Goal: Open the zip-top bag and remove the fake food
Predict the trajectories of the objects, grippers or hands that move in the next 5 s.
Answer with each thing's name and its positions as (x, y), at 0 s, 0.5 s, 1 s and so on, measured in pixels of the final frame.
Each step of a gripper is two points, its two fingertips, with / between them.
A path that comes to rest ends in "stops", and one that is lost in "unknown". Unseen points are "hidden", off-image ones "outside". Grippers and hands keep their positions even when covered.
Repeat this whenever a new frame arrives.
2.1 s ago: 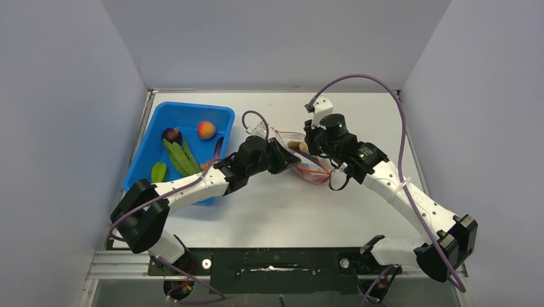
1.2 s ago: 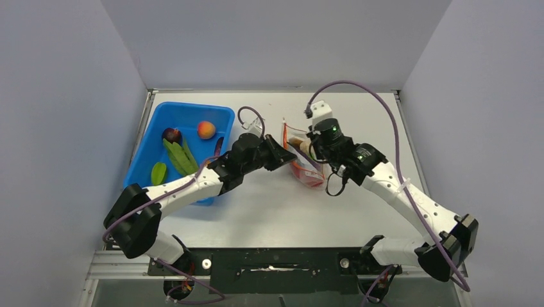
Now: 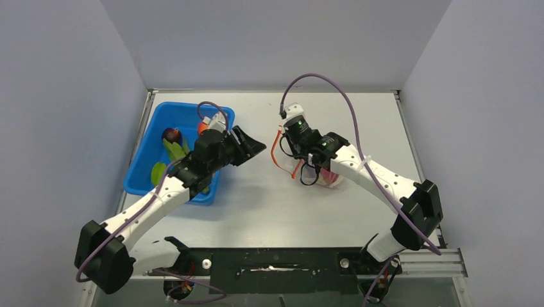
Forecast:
clear zip-top bag with orange seal: (308, 161) (304, 159) (304, 162) (303, 167) (299, 170) (298, 172) stops
dark purple toy eggplant: (299, 158) (297, 157) (297, 162) (295, 171) (290, 176) (288, 176) stops
round red toy fruit: (329, 176) (323, 176) (322, 178) (317, 181) (313, 183) (312, 184) (311, 187) stops
robot's left gripper: (257, 151)/(265, 146) (276, 154)/(283, 148) (293, 159)/(299, 154) (292, 165)/(298, 159) (285, 173)/(293, 168) (283, 178)/(291, 172) (282, 186)/(294, 179) (284, 187)/(293, 182) (288, 185)/(298, 179) (288, 184)/(296, 180) (284, 186)/(291, 184)
robot's right gripper: (297, 147)/(299, 146) (297, 144)/(299, 143) (298, 148)/(300, 147) (293, 147)/(300, 145) (340, 144)/(346, 145) (319, 166)/(322, 168) (310, 176)/(317, 178) (315, 164)/(333, 169) (315, 173)/(326, 178) (317, 177)/(324, 180) (316, 172)/(326, 176)

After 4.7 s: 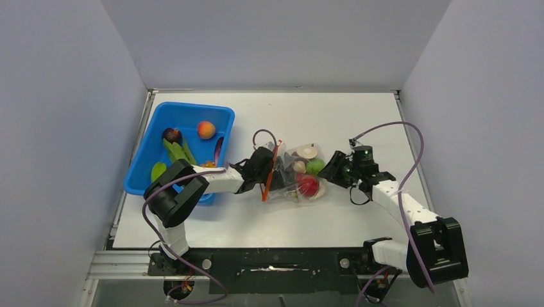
robot's left gripper: (287, 185)/(294, 182) (281, 186)/(292, 183) (284, 186)/(294, 183) (280, 186)/(288, 185) (274, 188)/(288, 188) (276, 190)/(284, 189) (278, 186)/(285, 185) (274, 182)/(281, 181) (272, 182)/(279, 181) (270, 190)/(278, 189) (272, 187)/(283, 186)
robot's right gripper: (319, 174)/(327, 178) (312, 175)/(321, 179) (310, 177)/(319, 181) (314, 179)/(323, 182) (315, 180)/(325, 183) (310, 172)/(322, 175) (296, 183)/(308, 177) (297, 190)/(306, 176) (308, 186)/(317, 173) (307, 183)/(317, 171) (305, 183)/(316, 172)

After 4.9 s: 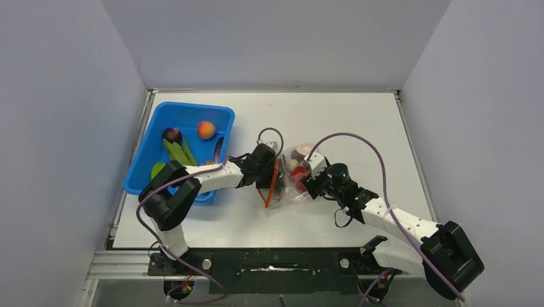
dark purple toy eggplant: (279, 178) (278, 177) (274, 169) (272, 168) (271, 167) (269, 166) (269, 166) (268, 166) (266, 170) (264, 171) (253, 170)
beige toy mushroom: (305, 151) (306, 150) (307, 148) (307, 148) hidden hidden hidden hidden (309, 147) (310, 146) (314, 145)
robot's left gripper: (272, 187)/(284, 186) (272, 190)/(279, 189) (268, 181)/(275, 181) (267, 182)/(274, 182) (265, 176)/(272, 176) (265, 177)/(272, 176) (265, 177)/(271, 176) (264, 176)/(271, 176) (261, 180)/(268, 180) (259, 181)/(266, 181) (249, 187)/(256, 188)
robot's right gripper: (305, 183)/(316, 172) (303, 184)/(314, 171) (311, 181)/(321, 170) (303, 173)/(316, 160) (276, 177)/(292, 167) (273, 167)/(288, 164) (272, 169)/(286, 167) (278, 168)/(283, 168) (271, 170)/(281, 167) (272, 174)/(278, 173) (282, 169)/(286, 169)

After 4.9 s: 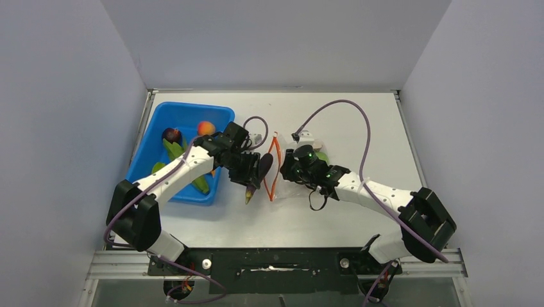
clear zip-top bag with orange seal: (296, 169) (296, 169) (296, 169) (296, 169) (296, 169) (296, 169) (296, 169) (296, 169) (298, 170) (308, 174) (307, 176)
blue plastic bin: (181, 153) (181, 153) (181, 153) (181, 153) (181, 153) (200, 157) (206, 158) stops
dark purple toy eggplant: (260, 176) (209, 138) (196, 146) (196, 146) (197, 147) (217, 150) (224, 151) stops
robot's left gripper: (251, 186)/(258, 187) (210, 157)/(218, 155) (198, 158)/(204, 154) (198, 160)/(208, 150) (205, 155)/(216, 145) (239, 164)/(249, 157) (241, 147)/(252, 142) (264, 160)/(271, 158) (270, 166)/(274, 165) (288, 183)/(295, 182) (290, 185)/(298, 183)
robot's right gripper: (281, 169)/(285, 169) (277, 171)/(286, 170) (274, 168)/(287, 166) (277, 168)/(290, 166) (277, 168)/(290, 166) (281, 168)/(297, 167) (291, 161)/(308, 162) (311, 156)/(328, 160) (317, 163)/(336, 167) (341, 160)/(357, 168) (324, 159)/(334, 162)

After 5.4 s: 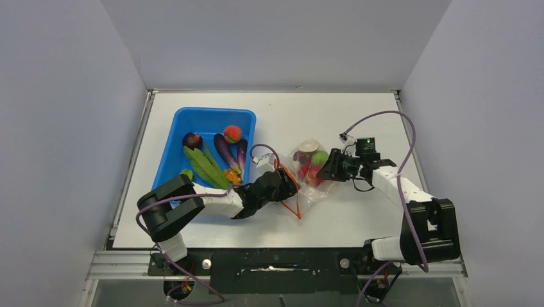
round red toy fruit: (315, 176) (315, 176) (305, 183) (302, 187) stops
robot's left gripper: (291, 188)/(299, 185) (291, 188)/(299, 185) (289, 189)/(300, 186) (288, 189)/(302, 184) (289, 190)/(304, 186) (294, 192)/(309, 189) (294, 193)/(310, 191) (293, 194)/(307, 191) stops
robot's right gripper: (318, 175)/(323, 176) (326, 160)/(332, 162) (320, 172)/(327, 173) (310, 179)/(315, 180) (309, 180)/(315, 181) (309, 182)/(314, 183) stops

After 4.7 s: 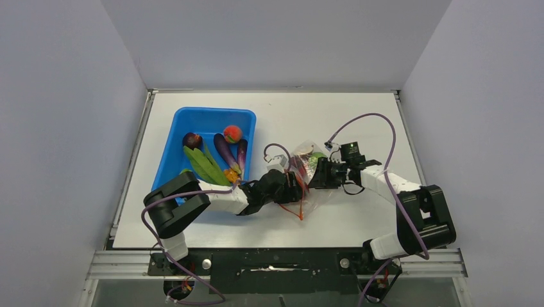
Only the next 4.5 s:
robot's right gripper: (308, 186)/(314, 187) (308, 186)/(318, 187) (308, 184)/(316, 185) (306, 183)/(312, 184) (305, 180)/(318, 182) (307, 175)/(316, 173) (297, 188)/(304, 186) (304, 185)/(305, 185) (312, 180)/(314, 180) (319, 174)/(321, 174)

